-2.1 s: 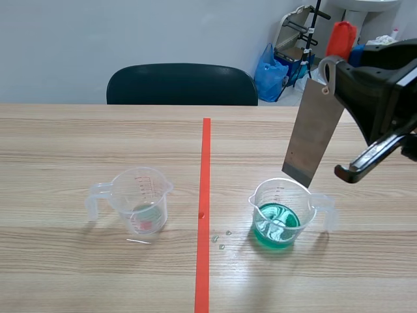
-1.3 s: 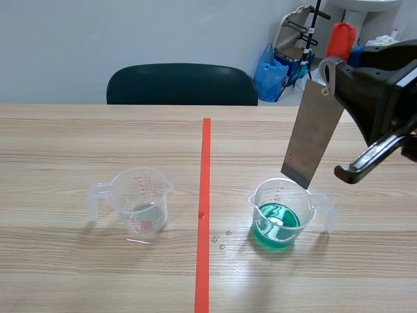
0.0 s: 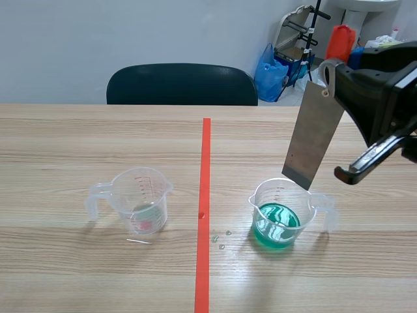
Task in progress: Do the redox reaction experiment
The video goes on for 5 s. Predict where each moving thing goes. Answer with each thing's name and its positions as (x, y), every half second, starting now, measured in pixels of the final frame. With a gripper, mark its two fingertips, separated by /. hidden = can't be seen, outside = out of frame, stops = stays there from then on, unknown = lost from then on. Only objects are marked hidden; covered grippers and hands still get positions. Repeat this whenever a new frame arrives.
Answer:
robot's left gripper: outside outside outside (75, 180)/(75, 180) (212, 170)/(212, 170) (258, 170)/(258, 170) (282, 157)/(282, 157) (270, 160)/(270, 160) (87, 199)/(87, 199) outside outside

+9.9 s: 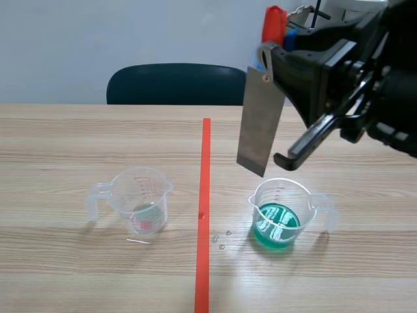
metal scraper with red handle: (263, 94) (207, 63) (164, 58) (125, 86) (108, 104) (113, 107) stops
robot's right gripper: (269, 47)/(270, 46) (204, 5)/(206, 3) (159, 9)/(161, 8) (117, 40)/(119, 39) (99, 58)/(101, 57) (102, 61)/(104, 60) stops

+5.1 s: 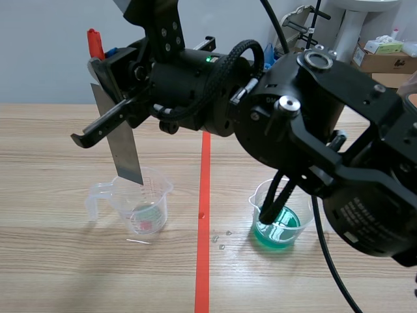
metal scraper with red handle: (115, 109) (115, 109) (115, 109) (116, 110) (122, 120) (134, 149) (136, 171) (133, 171) (128, 181) (123, 191) (119, 198)
robot's right gripper: (103, 64)/(105, 63) (103, 64)/(105, 63) (103, 64)/(105, 63) (104, 64)/(105, 64) (119, 82)/(120, 82) (126, 117)/(127, 116) (123, 136)/(124, 135) (122, 141)/(122, 140) (122, 147)/(123, 145) (112, 176)/(131, 137) (107, 190)/(137, 128)

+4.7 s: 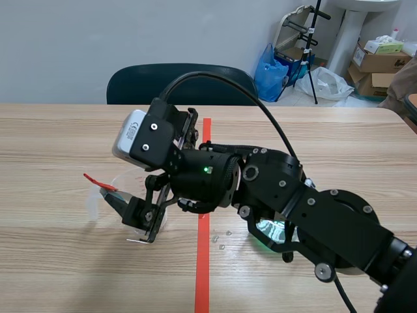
metal scraper with red handle: (121, 194) (118, 200) (118, 201) (118, 201) (118, 201) (118, 201) (118, 201) (118, 201) (118, 201) (116, 204) (115, 207)
robot's right gripper: (108, 184)/(133, 132) (105, 190)/(135, 128) (104, 191)/(135, 128) (104, 191)/(135, 128) (104, 191)/(135, 128) (104, 191)/(135, 128) (104, 191)/(135, 128) (104, 191)/(135, 128) (104, 191)/(135, 128) (91, 206)/(120, 139) (76, 245)/(110, 173)

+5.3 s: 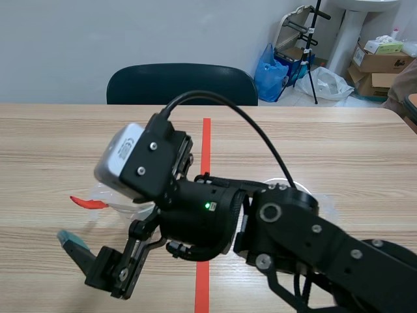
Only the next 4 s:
robot's right gripper: (71, 223)/(119, 149) (160, 154)/(216, 97) (233, 154)/(297, 100) (264, 167)/(332, 111) (277, 176)/(346, 118) (275, 180)/(342, 121) (275, 180)/(342, 121) (275, 180)/(342, 121) (273, 186)/(339, 123)

